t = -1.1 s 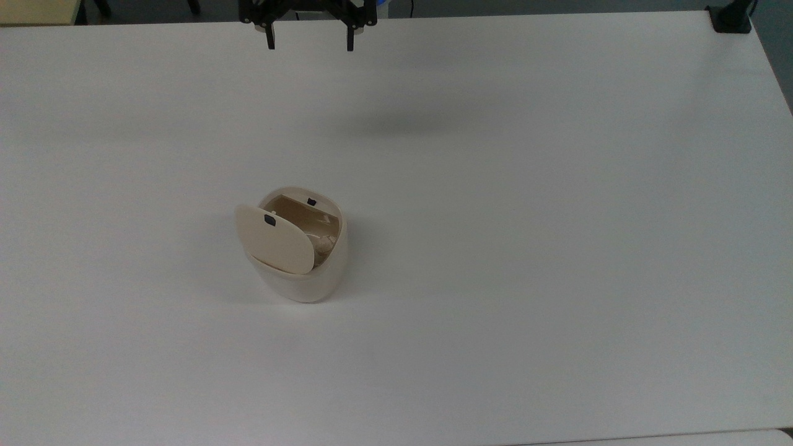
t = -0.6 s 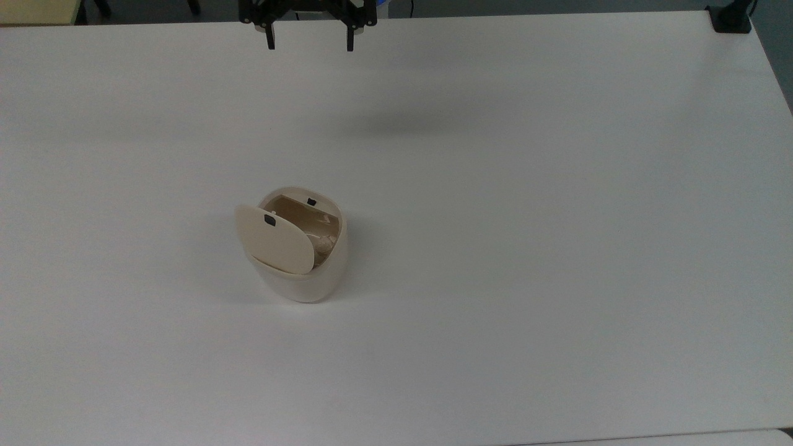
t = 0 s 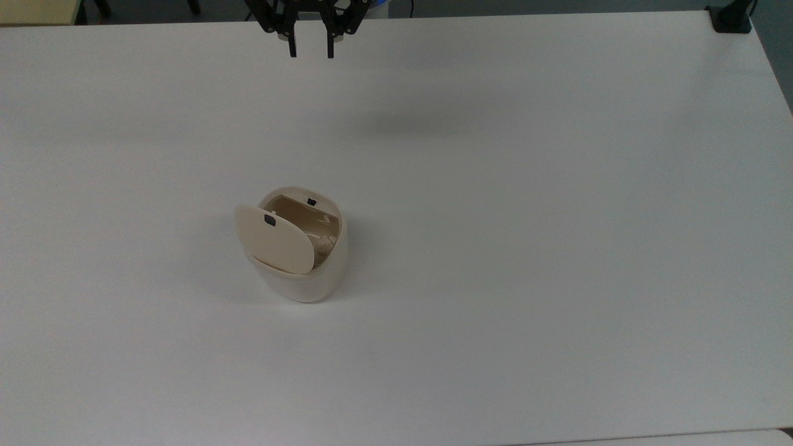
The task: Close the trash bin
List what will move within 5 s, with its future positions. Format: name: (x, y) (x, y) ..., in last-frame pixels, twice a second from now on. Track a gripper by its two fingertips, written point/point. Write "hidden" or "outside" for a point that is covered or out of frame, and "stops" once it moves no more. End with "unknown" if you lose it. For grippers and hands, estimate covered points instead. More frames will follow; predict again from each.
beige trash bin lid: (275, 240) (275, 240) (275, 240) (275, 240) (275, 240) (275, 240) (282, 232) (289, 228) stops
gripper: (295, 54)/(330, 55) (313, 58)/(314, 58) (302, 103)/(303, 103) (257, 167)/(258, 167) (225, 216)/(226, 216) (245, 223)/(245, 223) (268, 214)/(268, 215) (292, 198)/(293, 199) (306, 205)/(307, 205) (310, 213)/(311, 213) (313, 210)/(314, 210)

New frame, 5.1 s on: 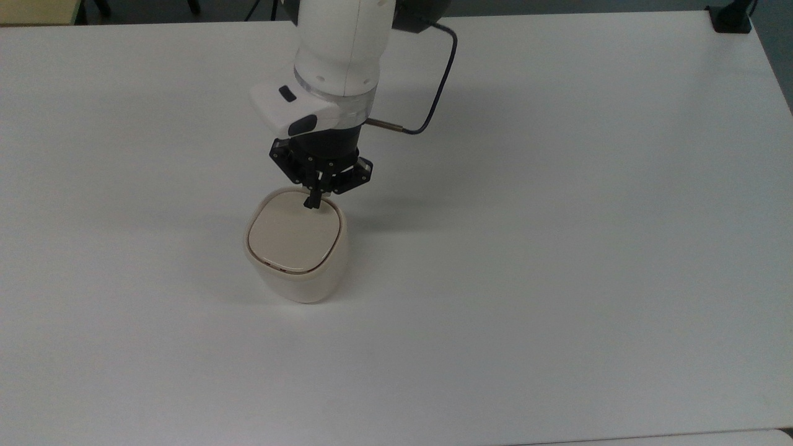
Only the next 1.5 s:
gripper: (316, 205)/(317, 206) (357, 124)/(358, 124) (352, 76)/(354, 76) (314, 66)/(349, 66)

